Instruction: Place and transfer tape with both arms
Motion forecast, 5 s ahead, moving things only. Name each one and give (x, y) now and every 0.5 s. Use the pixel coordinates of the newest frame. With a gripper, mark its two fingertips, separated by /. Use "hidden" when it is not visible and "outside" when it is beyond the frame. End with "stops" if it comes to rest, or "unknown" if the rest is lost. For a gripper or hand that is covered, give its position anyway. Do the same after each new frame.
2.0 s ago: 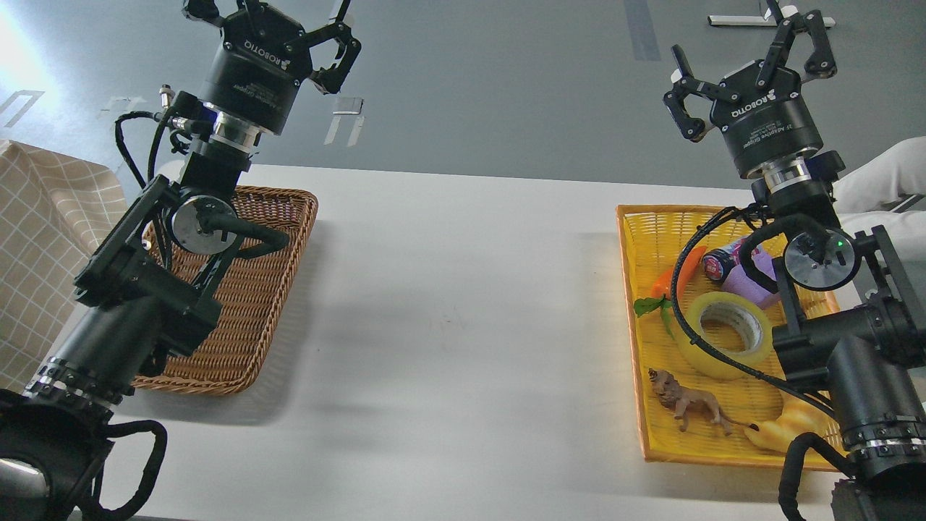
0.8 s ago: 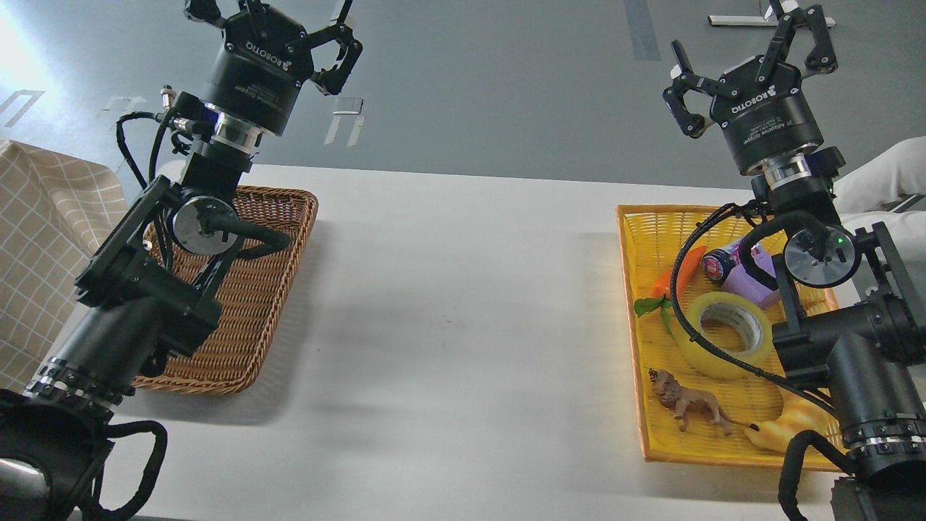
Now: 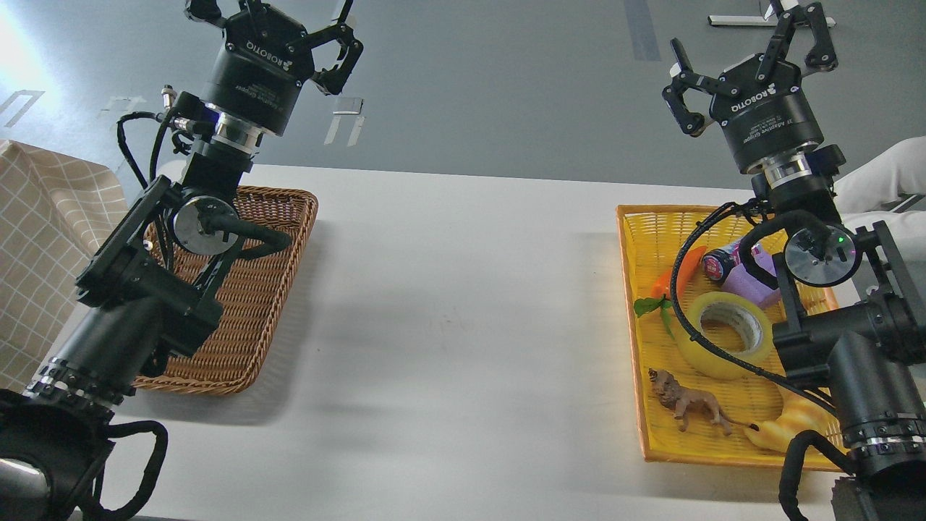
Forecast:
robot's right gripper: outside/(680, 38) outside/(680, 38) outside/(680, 40) outside/(681, 36) outside/(682, 36) outside/(684, 40) outside/(661, 67) (698, 20)/(664, 93) (701, 61)/(702, 122) (698, 127)/(733, 160) (724, 191)/(775, 210)

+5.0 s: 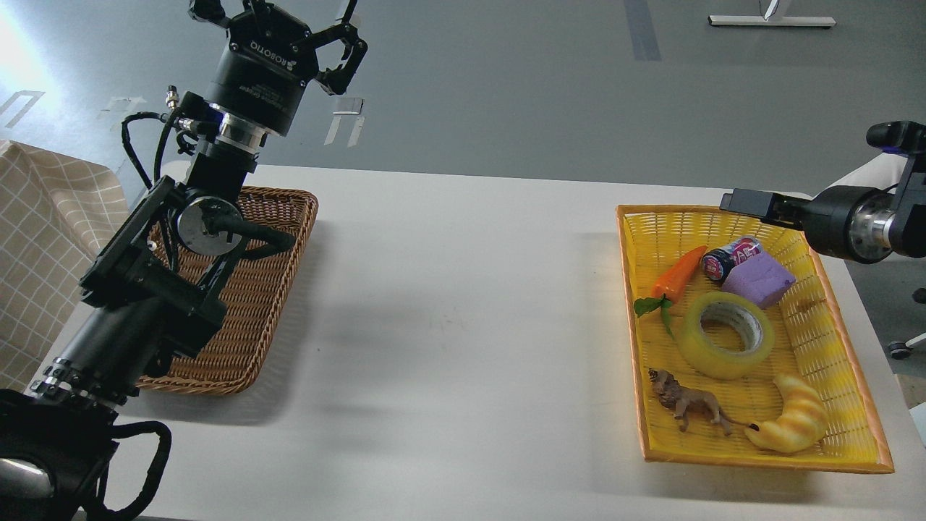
yellow tape roll: (726, 334) (726, 334) (726, 334) (726, 334) (726, 334) (726, 335) (721, 341) (731, 325) (704, 222) (607, 237) (510, 272)
robot's right gripper: (724, 196)/(776, 213) (739, 241)/(795, 250) (746, 299)/(801, 307) (749, 320)/(798, 324) (739, 325)/(780, 327) (737, 336)/(767, 338) (744, 339)/(751, 339) (763, 324)/(763, 324) (734, 215)/(734, 215) (603, 208)/(603, 208) (526, 262)/(526, 262)

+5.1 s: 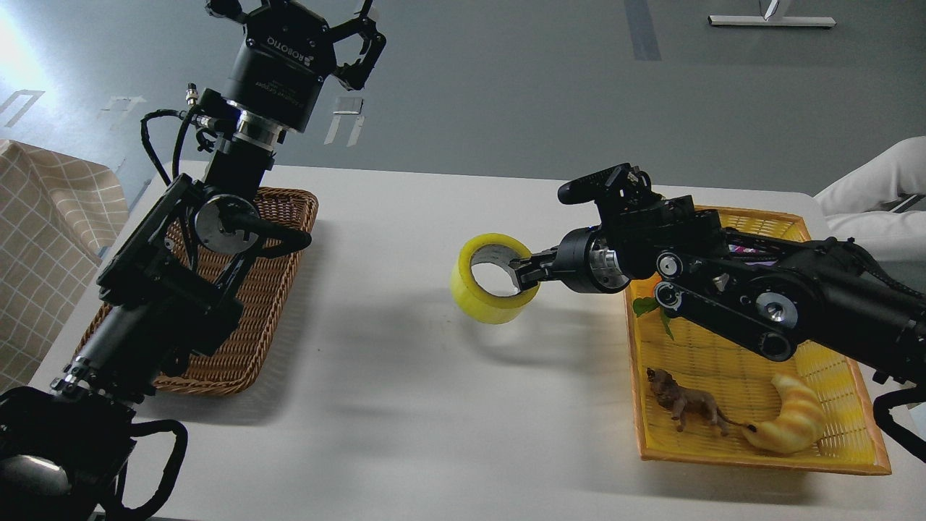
yellow tape roll: (495, 278) (471, 300) (466, 298) (471, 304) stops
robot's left gripper: outside outside outside outside outside outside outside outside outside outside outside/(413, 19)
robot's right gripper: (519, 264)/(519, 264) (496, 284)/(496, 284) (486, 283)/(490, 281) (489, 291)/(499, 287) (482, 293)/(515, 277) (455, 262)/(505, 246) (484, 141)/(538, 139) outside/(638, 36) outside outside outside/(726, 14)

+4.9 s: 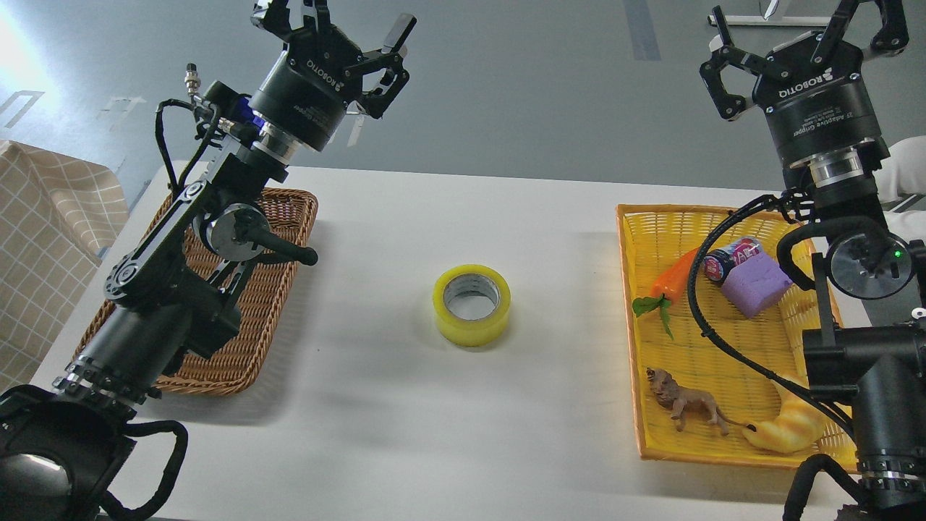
yellow tape roll: (472, 304) (472, 304) (472, 304) (472, 304) (472, 304) (472, 304) (472, 304) (472, 304) (472, 304) (473, 303) (479, 277)
robot's left gripper: outside/(404, 13) (451, 35)/(449, 82) (474, 125)/(440, 142) (470, 164)/(430, 173) (462, 239)/(419, 213) (460, 253)/(417, 221) (477, 276)/(434, 245) (473, 282)/(434, 257) (463, 291)/(430, 270) (451, 282)/(451, 282) (465, 254)/(465, 254)
robot's right gripper: outside/(724, 6) (825, 1)/(726, 47) (821, 27)/(725, 70) (814, 60)/(723, 99) (811, 88)/(724, 124) (808, 99)/(723, 134) (807, 104)/(723, 138) stops

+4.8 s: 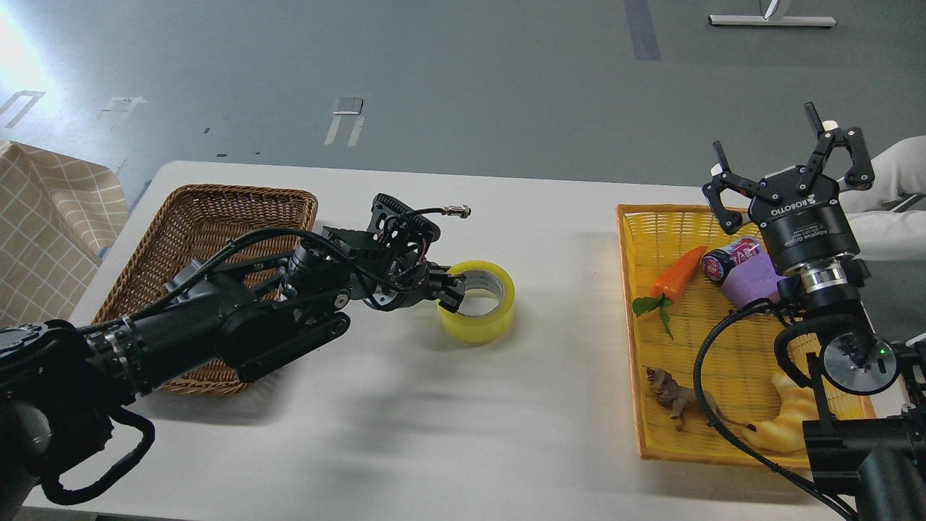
yellow tape roll: (476, 301) (486, 223) (391, 182) (308, 176) (245, 217) (214, 253) (208, 271) (202, 280) stops
robot's left gripper: (459, 276)/(459, 276) (462, 193)/(462, 193) (378, 144)/(378, 144) (275, 145)/(275, 145) (215, 202)/(215, 202) (187, 236)/(187, 236) (178, 260)/(178, 260) (173, 263)/(173, 263) (173, 264)/(173, 264) (194, 270)/(156, 261) (214, 199)/(172, 193)

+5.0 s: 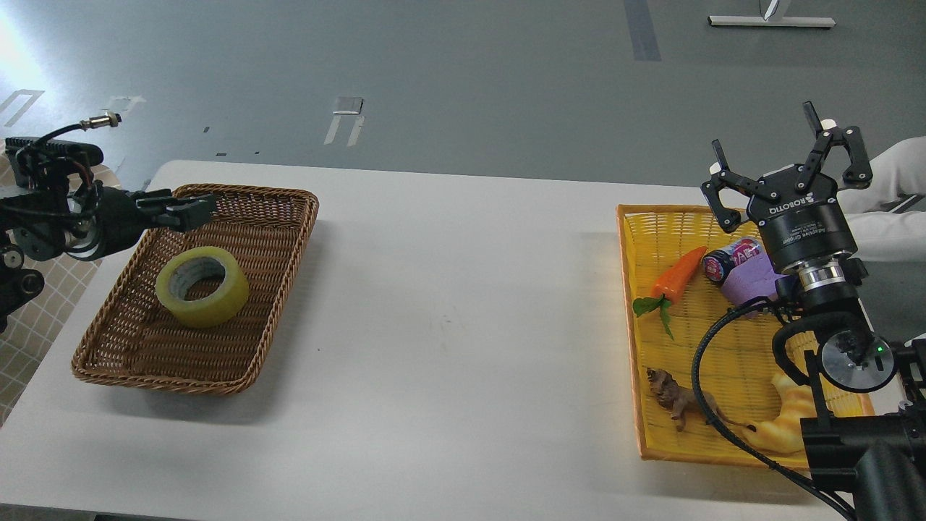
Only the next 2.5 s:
robot's left gripper: (215, 193)/(172, 189) (253, 10)/(223, 46) outside outside/(444, 23) outside/(426, 64) outside/(426, 53)
robot's right gripper: (805, 106)/(721, 140) (814, 83)/(727, 119) (827, 41)/(734, 82) (832, 18)/(743, 69) (787, 21)/(707, 73) outside/(695, 56)

